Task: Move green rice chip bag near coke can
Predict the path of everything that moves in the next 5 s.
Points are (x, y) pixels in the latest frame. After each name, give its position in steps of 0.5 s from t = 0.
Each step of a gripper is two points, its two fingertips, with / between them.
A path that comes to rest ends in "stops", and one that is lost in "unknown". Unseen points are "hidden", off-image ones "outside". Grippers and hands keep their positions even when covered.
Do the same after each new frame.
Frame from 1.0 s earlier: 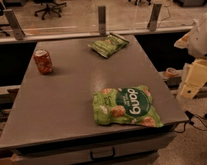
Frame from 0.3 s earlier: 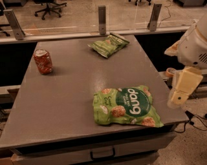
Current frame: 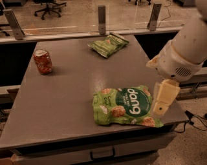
green Dang rice chip bag: (125, 106) (125, 106) (125, 109) (125, 111) (126, 106) (133, 86) (141, 66) (132, 57) (114, 47) (97, 53) (88, 57)
robot gripper with yellow fingers: (155, 116)/(147, 65) (138, 125)/(132, 77) (128, 126)/(123, 88) (124, 121)/(121, 96) (125, 111)/(125, 99) (133, 91)/(133, 78) (142, 71)/(142, 58) (133, 62)/(133, 51) (114, 52)/(114, 43) (96, 57)/(97, 49) (87, 60)/(87, 53)

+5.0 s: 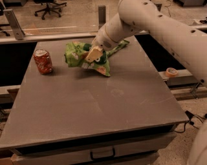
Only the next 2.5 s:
green Dang rice chip bag: (88, 57) (81, 60) (77, 62) stops
robot gripper with yellow fingers: (87, 60)/(87, 53) (79, 62)/(79, 55) (73, 65)/(74, 56) (72, 70)/(74, 52) (91, 60)/(92, 39) (118, 44)/(118, 21)

